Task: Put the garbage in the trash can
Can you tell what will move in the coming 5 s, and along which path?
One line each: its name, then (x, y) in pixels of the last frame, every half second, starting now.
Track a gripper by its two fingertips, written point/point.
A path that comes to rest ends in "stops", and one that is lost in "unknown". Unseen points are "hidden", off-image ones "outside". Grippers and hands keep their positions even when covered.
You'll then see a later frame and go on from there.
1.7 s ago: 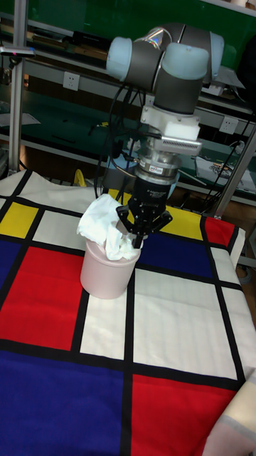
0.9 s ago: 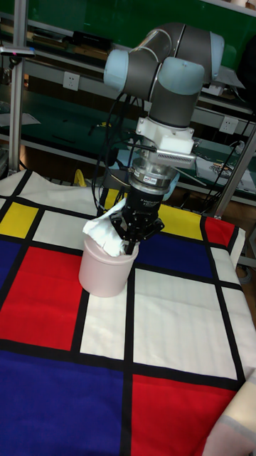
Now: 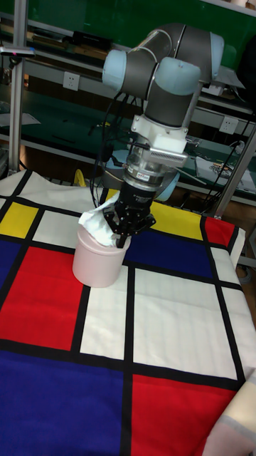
large white tissue: (102, 221) (98, 219) stops
black two-finger gripper: (118, 247)/(122, 248) (114, 243)/(117, 244) (111, 240)/(114, 241) (112, 240)/(115, 241) (115, 232)/(118, 233) (118, 225)/(122, 226) (116, 219)/(119, 220) (111, 214)/(114, 216) (111, 215)/(114, 217) (108, 214)/(112, 215) (101, 208)/(104, 209)

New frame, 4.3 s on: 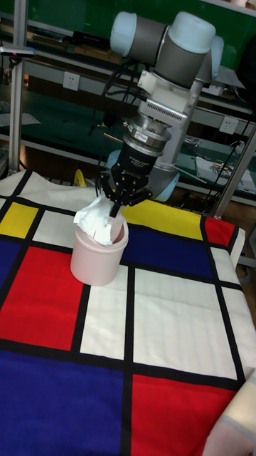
large white tissue: (97, 218) (97, 218) (97, 218) (97, 218) (98, 220) (101, 222) (104, 226) (108, 230) (109, 230) (110, 230) (111, 233)
black two-finger gripper: (111, 216)/(114, 217) (104, 210)/(107, 211) (97, 205)/(100, 205) (90, 199)/(93, 200) (95, 205)/(98, 206) (101, 214)/(104, 214) (107, 225)/(110, 225) (114, 236)/(117, 236) (110, 232)/(113, 233) (105, 228)/(108, 229) (104, 230)/(108, 231)

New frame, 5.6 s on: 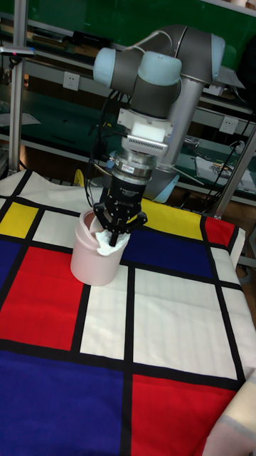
large white tissue: (112, 242) (112, 237) (113, 233) (113, 238) (113, 236) (112, 233) (111, 231) (112, 231) (112, 232) (113, 234) (114, 236)
black two-finger gripper: (111, 245)/(114, 246) (111, 240)/(114, 241) (110, 236)/(114, 236) (114, 239)/(117, 240) (113, 237)/(116, 238) (110, 234)/(113, 234) (108, 231)/(111, 232) (110, 231)/(113, 232) (111, 232)/(114, 233) (111, 236)/(114, 236) (111, 239)/(115, 240)

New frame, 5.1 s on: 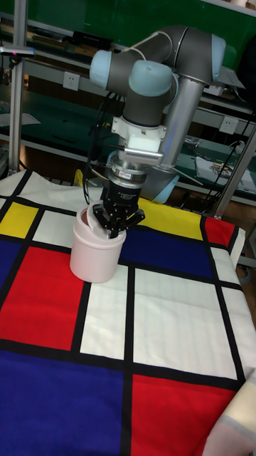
large white tissue: (114, 236) (114, 234) (114, 232) (110, 230) (109, 231) (110, 233) (106, 234) (104, 235) (104, 235) hidden hidden
black two-finger gripper: (111, 240)/(115, 240) (110, 237)/(114, 238) (108, 234)/(113, 234) (105, 229)/(116, 230) (102, 228)/(114, 230) (98, 229)/(110, 230) (106, 231)/(113, 232) (109, 230)/(113, 231) (102, 224)/(105, 225) (95, 218)/(98, 219) (92, 218)/(95, 219)

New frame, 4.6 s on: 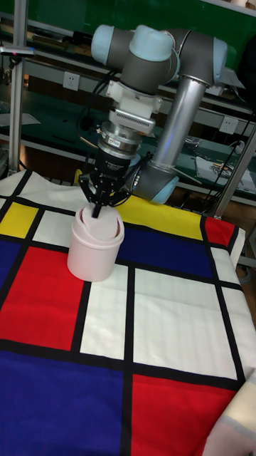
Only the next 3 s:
black two-finger gripper: (93, 217)/(96, 218) (92, 218)/(95, 219) (90, 220)/(93, 221) (87, 223)/(90, 224) (92, 236)/(96, 236) (97, 248)/(101, 249) (100, 256)/(104, 256)

